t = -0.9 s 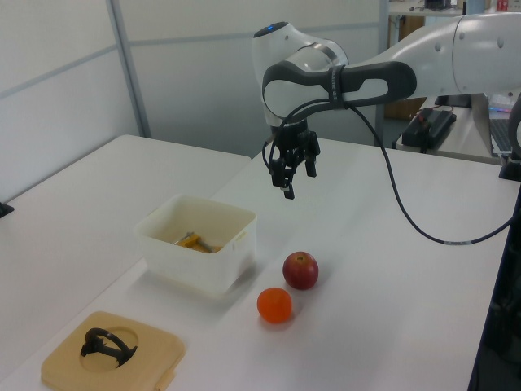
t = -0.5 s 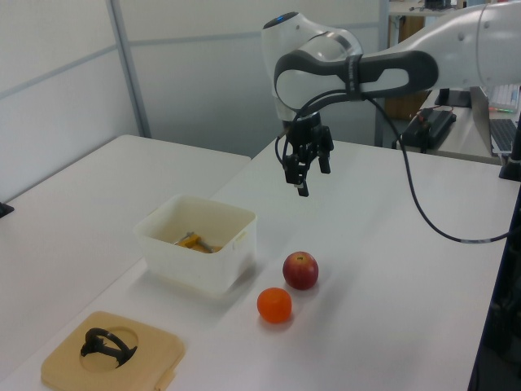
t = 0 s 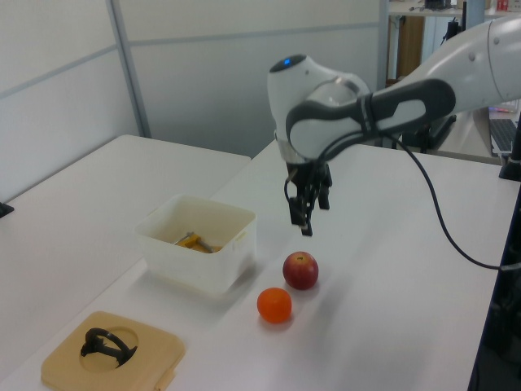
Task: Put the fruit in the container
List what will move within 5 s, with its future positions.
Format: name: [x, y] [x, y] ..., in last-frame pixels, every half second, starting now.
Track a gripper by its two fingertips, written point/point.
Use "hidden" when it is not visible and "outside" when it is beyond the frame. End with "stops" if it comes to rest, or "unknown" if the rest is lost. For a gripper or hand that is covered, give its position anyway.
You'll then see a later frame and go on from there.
red apple: [300, 270] [300, 270] [300, 271] [299, 267] [252, 207] [233, 209] [231, 236] [232, 243] stops
orange: [274, 305] [274, 305] [274, 305] [274, 305] [274, 305] [274, 305] [274, 305] [274, 305] [274, 305] [272, 303] [249, 261]
gripper: [325, 209]/[308, 233] [316, 240]/[302, 265] [308, 257]/[295, 283] [305, 254]/[294, 279] [264, 199]/[246, 216] [241, 200]/[221, 215] [260, 207]/[239, 226] [284, 258]/[270, 285] [290, 283]/[279, 313] [281, 294]/[273, 321] [258, 260]/[247, 283]

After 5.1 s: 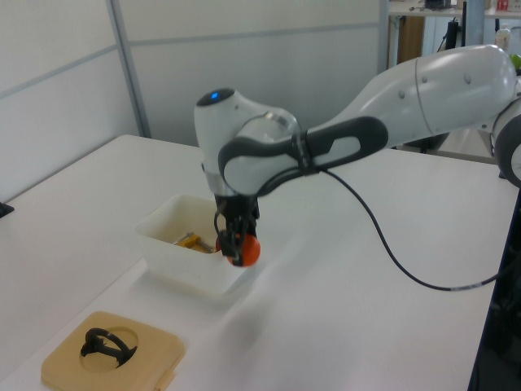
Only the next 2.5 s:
orange: [243, 249] [211, 209] [218, 244] [204, 264] stops
gripper: [253, 244]/[240, 266] [222, 204]/[203, 221] [235, 208]/[212, 227] [264, 201]/[241, 220] [271, 198]/[249, 218] [278, 201]/[257, 222]

